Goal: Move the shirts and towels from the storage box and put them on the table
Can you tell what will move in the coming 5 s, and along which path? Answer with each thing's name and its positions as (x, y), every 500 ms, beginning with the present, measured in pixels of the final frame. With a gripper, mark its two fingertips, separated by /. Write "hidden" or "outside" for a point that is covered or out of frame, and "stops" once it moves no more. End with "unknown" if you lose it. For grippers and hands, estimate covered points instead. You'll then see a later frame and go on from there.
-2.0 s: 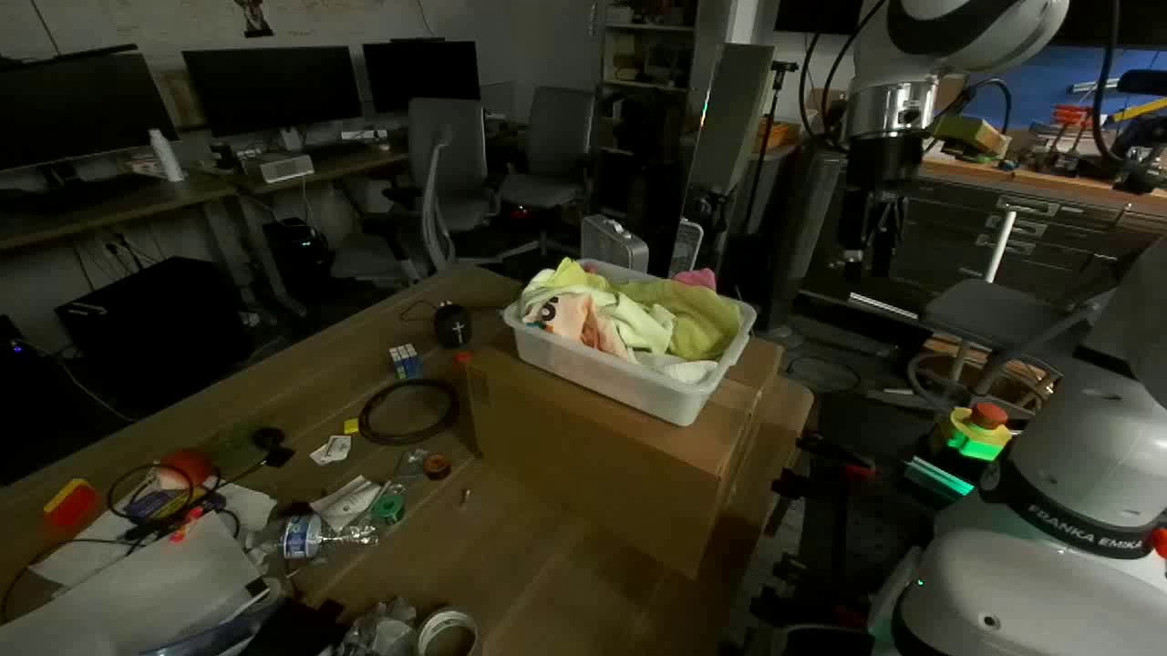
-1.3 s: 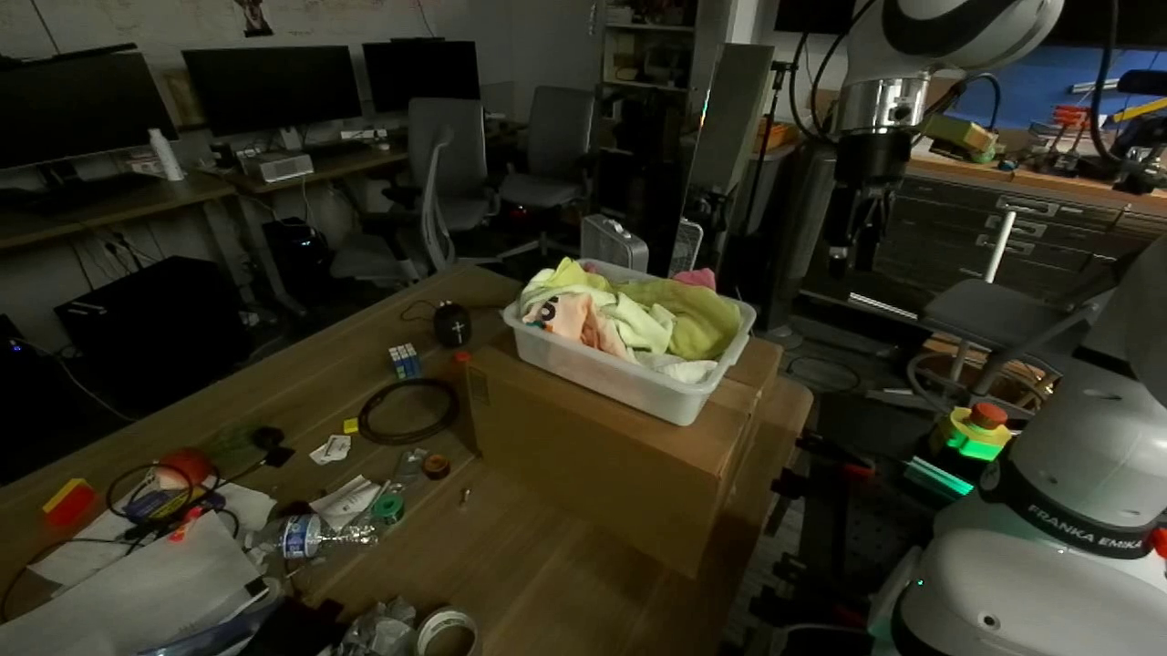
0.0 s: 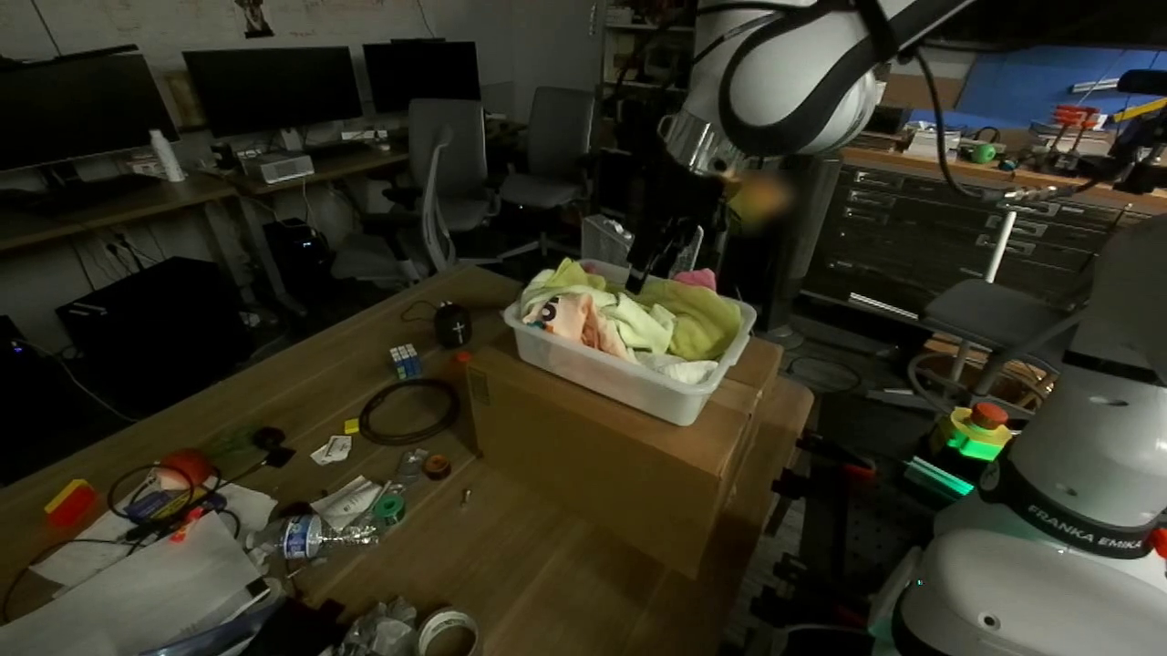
pale green towel: (607, 312) (607, 312) (607, 312) (607, 312) (607, 313) (607, 313) (609, 313) (609, 308) (602, 263) (593, 215) (604, 211)
yellow towel: (660, 310) (660, 310) (660, 310) (660, 310) (660, 310) (660, 310) (660, 310) (660, 308) (648, 279) (635, 247) (638, 243)
gripper: (659, 273)/(632, 290) (651, 285)/(637, 320) (643, 281)/(632, 317) (640, 297)/(634, 330) (639, 306)/(639, 336) (627, 305)/(625, 331) (632, 314)/(630, 327) (637, 315)/(636, 317) (630, 273)/(628, 274) (626, 193)/(623, 192) (639, 148)/(637, 147)

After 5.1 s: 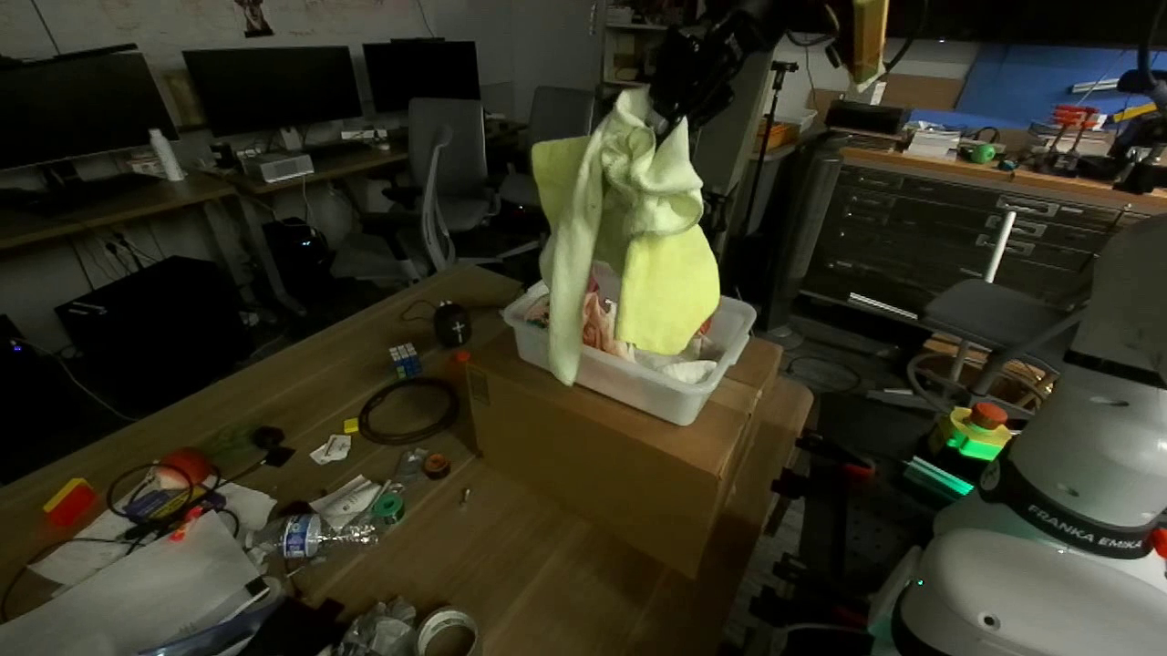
pale green towel: (607, 213) (620, 310) (569, 354) (518, 419) (515, 554) (514, 609) stops
yellow towel: (640, 244) (638, 324) (593, 372) (566, 432) (586, 539) (594, 581) stops
gripper: (642, 157)/(639, 156) (662, 258)/(660, 259) (592, 302)/(589, 304) (550, 300)/(535, 301) (594, 286)/(553, 306) (631, 248)/(589, 271) (613, 252)/(583, 277) (591, 289)/(570, 315) (586, 293)/(567, 319) (583, 293)/(563, 318) (590, 309)/(571, 333)

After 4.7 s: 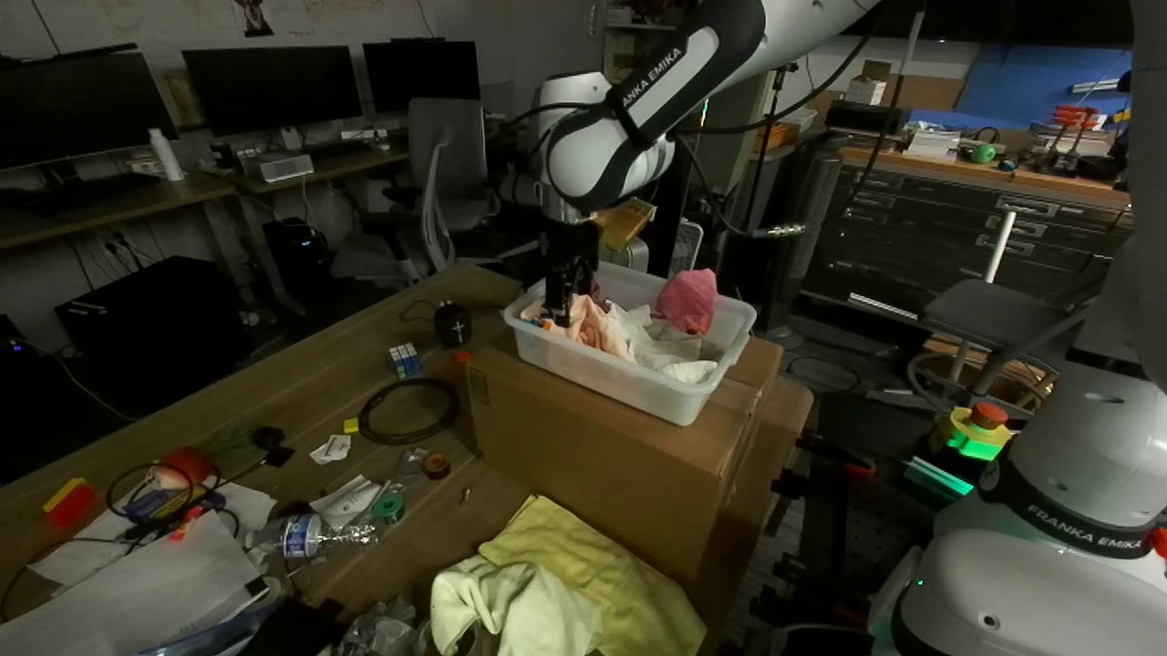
peach printed shirt: (578, 328) (581, 330) (583, 321) (585, 311) (585, 273) (586, 233) (592, 282) (550, 365) (540, 481) (532, 574) (532, 574)
gripper: (584, 298)/(564, 323) (591, 316)/(576, 335) (585, 318)/(581, 322) (587, 293)/(583, 295) (583, 231)/(578, 231) (591, 154)/(585, 152) (595, 212)/(590, 213) (536, 283)/(529, 284) (545, 282)/(517, 288) (615, 261)/(565, 274) (658, 277)/(612, 285)

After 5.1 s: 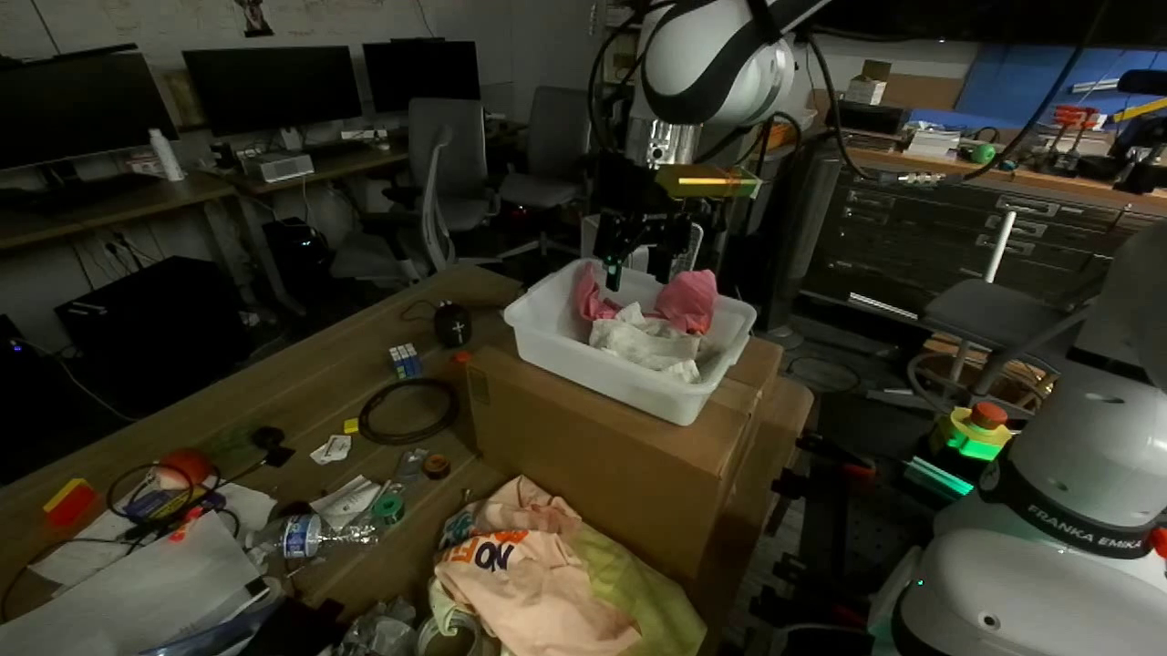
white towel: (647, 344) (647, 345) (647, 346) (648, 348) (649, 354) (651, 354) (649, 348) (630, 310) (617, 230) (619, 202) (654, 279)
pink shirt: (653, 306) (653, 306) (653, 306) (652, 307) (649, 308) (649, 308) (647, 308) (637, 303) (618, 280) (604, 269) (606, 288)
gripper: (660, 282)/(615, 289) (664, 314)/(623, 321) (664, 336)/(625, 347) (657, 344)/(618, 358) (653, 349)/(618, 362) (640, 355)/(628, 359) (633, 345)/(628, 347) (622, 271)/(617, 271) (622, 163)/(616, 160) (624, 111)/(618, 106) (637, 208)/(631, 206)

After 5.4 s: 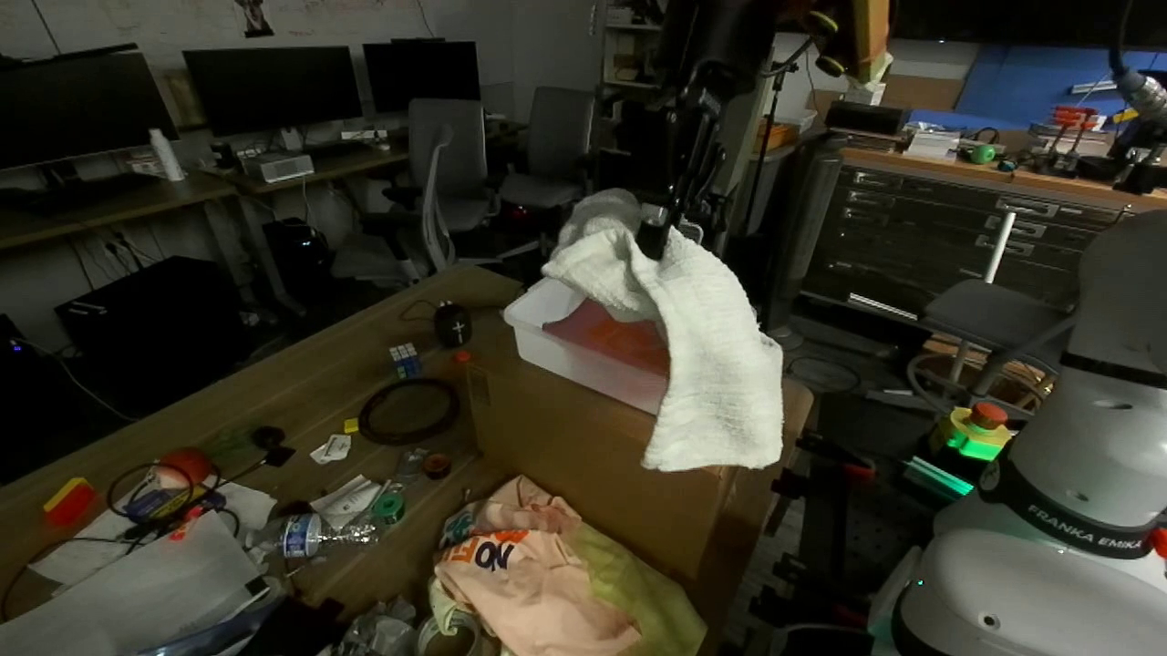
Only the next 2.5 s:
white towel: (689, 335) (640, 433) (591, 532) (545, 623) stops
pink shirt: (618, 317) (577, 413) (535, 508) (496, 598) stops
gripper: (650, 256)/(646, 256) (592, 262)/(588, 260) (523, 260)/(506, 255) (583, 262)/(540, 268) (721, 240)/(686, 264) (770, 244)/(738, 261)

